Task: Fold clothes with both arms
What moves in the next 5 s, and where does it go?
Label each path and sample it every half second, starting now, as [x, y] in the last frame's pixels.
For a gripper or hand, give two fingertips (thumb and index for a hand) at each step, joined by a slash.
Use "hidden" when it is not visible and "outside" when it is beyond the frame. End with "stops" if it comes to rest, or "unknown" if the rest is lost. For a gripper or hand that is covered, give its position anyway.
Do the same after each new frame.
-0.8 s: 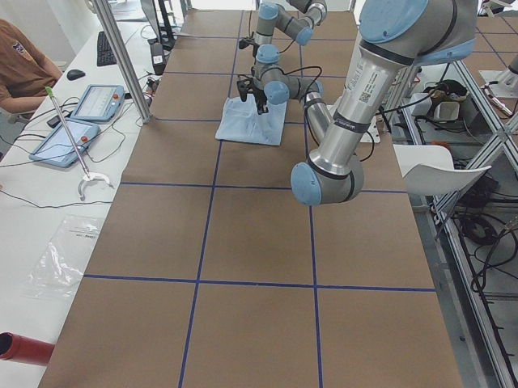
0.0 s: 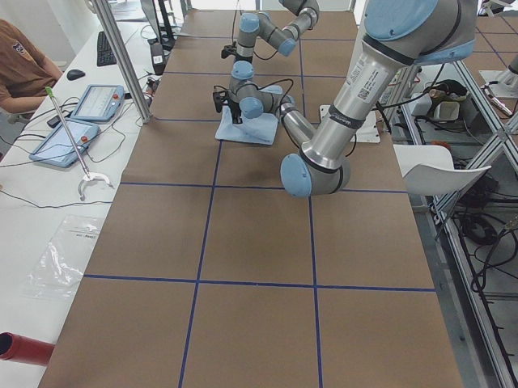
robot's left gripper: [235, 123]/[235, 123] [233, 125]/[232, 125] [233, 126]/[231, 121] [229, 133]/[225, 117] [220, 145]/[219, 128] [201, 180]/[206, 161] [186, 237]/[198, 216] [188, 262]/[199, 237] [197, 272]/[207, 246] [216, 276]/[225, 249] [225, 281]/[235, 255]
robot's right gripper: [240, 92]/[241, 91] [236, 94]/[236, 94] [232, 96]/[237, 92] [229, 94]/[237, 87] [222, 75]/[227, 67] [224, 46]/[225, 39] [241, 22]/[239, 15] [251, 13]/[248, 6] [258, 11]/[256, 5] stops

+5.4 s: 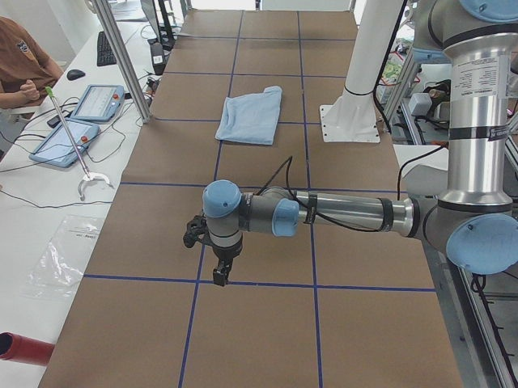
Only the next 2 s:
human hand on the left: [30, 81]/[34, 86] [45, 92]/[53, 97] [50, 97]/[59, 101] stops
robot's left gripper: [224, 281]/[236, 254] [225, 280]/[234, 253] [228, 275]/[231, 247] stops

